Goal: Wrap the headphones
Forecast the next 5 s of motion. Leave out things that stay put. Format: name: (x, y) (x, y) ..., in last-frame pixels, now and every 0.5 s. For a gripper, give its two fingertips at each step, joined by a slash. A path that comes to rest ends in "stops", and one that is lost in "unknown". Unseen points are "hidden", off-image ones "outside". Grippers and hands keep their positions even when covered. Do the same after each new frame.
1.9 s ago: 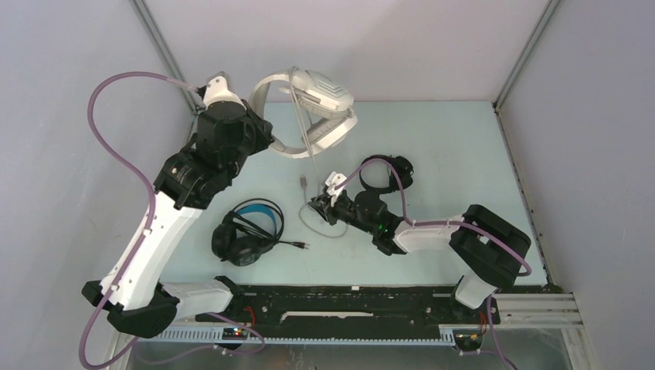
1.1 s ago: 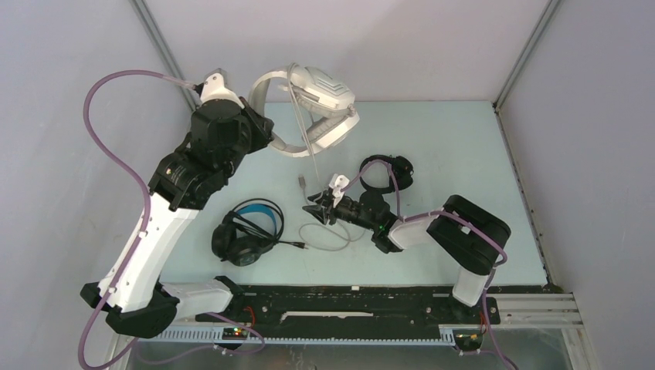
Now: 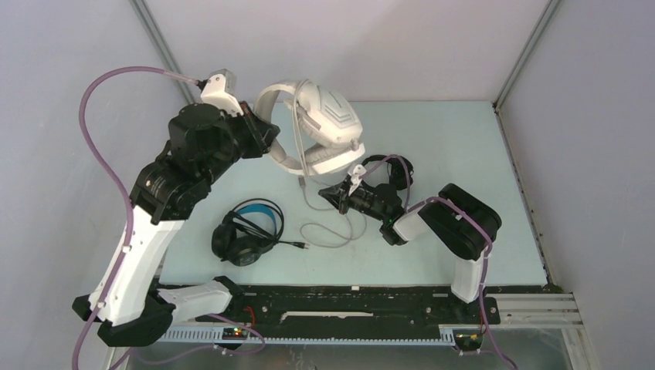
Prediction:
white headphones with cable: (313, 129) (318, 185) (310, 201) (309, 199) (310, 191) (315, 181) (320, 165) (322, 156) (322, 146) (327, 133) (327, 127)
robot's left gripper: (277, 128)/(277, 127) (287, 160)/(288, 161) (282, 173)/(282, 174) (278, 162)/(278, 162) (280, 150)/(280, 151) (280, 146)/(280, 146) (274, 146)/(275, 146) (279, 148)/(280, 148) (281, 145)/(282, 145) (281, 138)/(281, 137) (282, 135)/(283, 134)
robot's right gripper: (319, 190)/(319, 190) (338, 169)/(338, 169) (346, 165)/(346, 165) (349, 187)/(349, 187) (347, 190)/(347, 190) (331, 183)/(332, 183) (318, 183)/(318, 182) (314, 190)/(315, 189) (312, 187)/(314, 185) (314, 197)/(315, 194) (314, 204)/(317, 199)

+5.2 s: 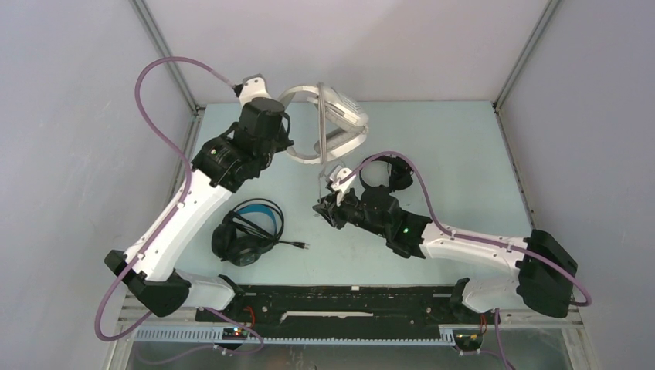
white headphones with cable: (326, 123) (326, 119) (306, 103) (284, 89) (292, 101) (308, 134) (318, 182) (323, 199) (320, 200) (317, 199) (315, 191)
robot's left gripper: (281, 131)/(281, 131) (282, 130)/(283, 130) (268, 118)/(269, 118) (250, 107)/(250, 106) (260, 103)/(261, 102) (292, 133)/(292, 133) (300, 166)/(300, 166) (301, 175)/(302, 175) (298, 174)/(298, 174) (291, 171)/(291, 171) (281, 171)/(281, 171)
robot's right gripper: (313, 206)/(317, 201) (314, 195)/(314, 195) (331, 203)/(331, 203) (363, 197)/(363, 197) (379, 195)/(379, 195) (395, 178)/(395, 178) (409, 158)/(409, 158) (409, 146)/(409, 146) (406, 137)/(406, 137) (396, 141)/(396, 141) (362, 163)/(362, 163)

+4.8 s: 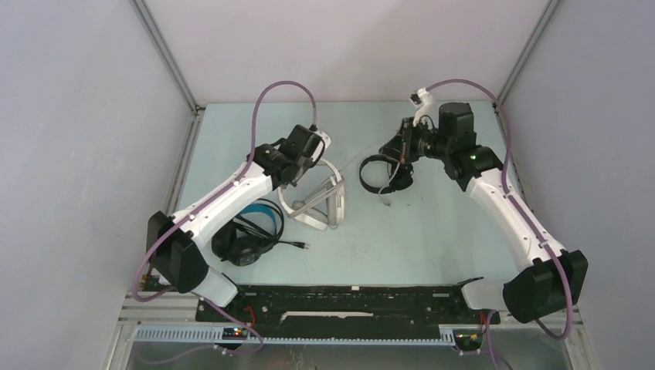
white headphones with cable: (315, 197) (315, 178) (312, 156) (315, 138) (314, 129) (312, 128) (312, 128) (312, 128) (315, 129) (324, 147) (320, 196)
robot's left gripper: (285, 170)/(286, 171) (276, 163)/(277, 163) (277, 153)/(278, 153) (276, 145)/(276, 145) (277, 139)/(278, 139) (276, 138)/(276, 137) (277, 138)/(277, 138) (277, 137)/(277, 137) (281, 137)/(281, 137) (302, 143)/(303, 143) (305, 170)/(305, 170)
robot's right gripper: (380, 150)/(380, 150) (334, 191)/(334, 191) (314, 201)/(314, 201) (309, 193)/(309, 193) (310, 196)/(310, 195) (315, 203)/(317, 201) (328, 221)/(330, 219) (332, 231)/(333, 230) (332, 228)/(332, 228) (338, 210)/(338, 210) (346, 222)/(346, 222)

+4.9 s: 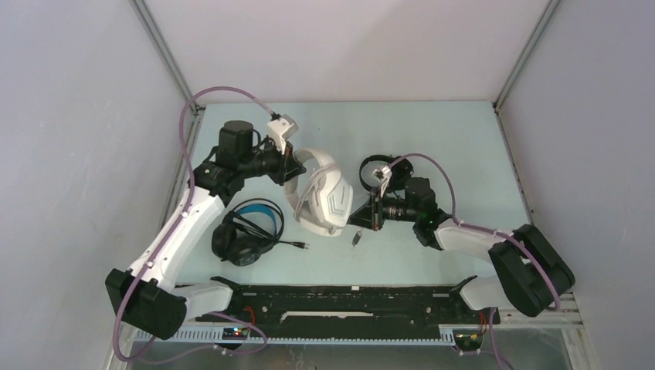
white headphones with cable: (320, 193) (317, 221) (319, 205) (313, 193) (313, 192) (320, 186) (324, 170) (323, 150) (322, 142) (320, 137) (320, 132)
robot's left gripper: (305, 168)/(305, 169) (314, 177)/(315, 177) (313, 161)/(313, 161) (296, 149)/(296, 149) (287, 149)/(287, 150) (288, 151)/(289, 152) (281, 141)/(282, 141) (279, 129)/(279, 129) (279, 128)/(279, 128) (280, 126)/(280, 126) (275, 123)/(276, 123)
robot's right gripper: (346, 219)/(346, 219) (346, 235)/(346, 235) (342, 229)/(342, 229) (342, 212)/(342, 212) (335, 205)/(335, 205) (327, 190)/(327, 190) (327, 170)/(328, 170) (332, 168)/(333, 168) (327, 165)/(328, 165) (323, 165)/(325, 164) (326, 174)/(331, 171)

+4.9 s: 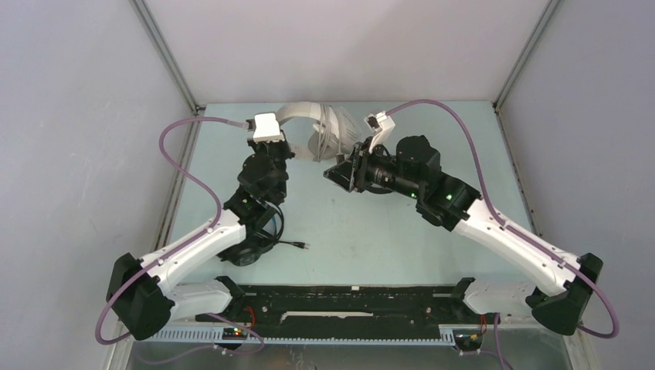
white headphones with cable: (320, 132) (320, 131) (319, 130) (318, 130) (318, 132) (320, 138) (322, 143) (322, 148) (322, 152) stops
robot's left gripper: (276, 123)/(276, 123) (276, 122)/(277, 122) (274, 118)/(275, 118) (276, 118)/(277, 118) (277, 120)/(277, 120) (277, 125)/(278, 125) (283, 135)/(284, 135) (286, 137)/(286, 137) (285, 148)/(285, 148) stops
robot's right gripper: (325, 173)/(330, 169) (343, 184)/(349, 179) (362, 157)/(368, 152) (346, 139)/(353, 135) (344, 140)/(350, 137) (339, 136)/(339, 136) (329, 136)/(329, 136) (324, 129)/(324, 129) (323, 139)/(324, 138) (323, 152)/(325, 151) (324, 157)/(328, 154)

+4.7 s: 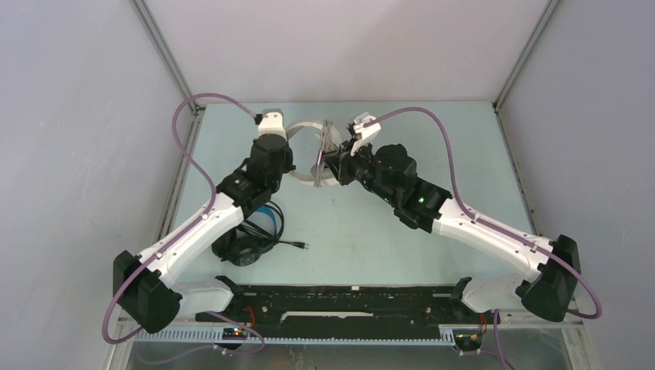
white headphones with cable: (321, 153) (321, 154) (321, 154) (323, 156) (324, 158) (323, 160) (328, 170) (335, 177) (337, 180) (337, 185) (337, 188)
robot's left gripper: (283, 149)/(284, 149) (283, 149)/(283, 149) (283, 151)/(283, 151) (284, 151)/(284, 151) (286, 154)/(287, 154) (285, 156)/(286, 156) (290, 161)/(291, 161) (302, 173)/(303, 174) (305, 174)/(305, 174) (305, 180)/(306, 180) (306, 181)/(309, 182)
robot's right gripper: (323, 156)/(325, 154) (322, 153)/(335, 146) (319, 152)/(323, 149) (314, 157)/(315, 156) (318, 160)/(319, 160) (318, 158)/(320, 156) (331, 156)/(338, 151) (337, 157)/(344, 154) (335, 168)/(340, 165) (332, 178)/(336, 177) (333, 184)/(335, 183)

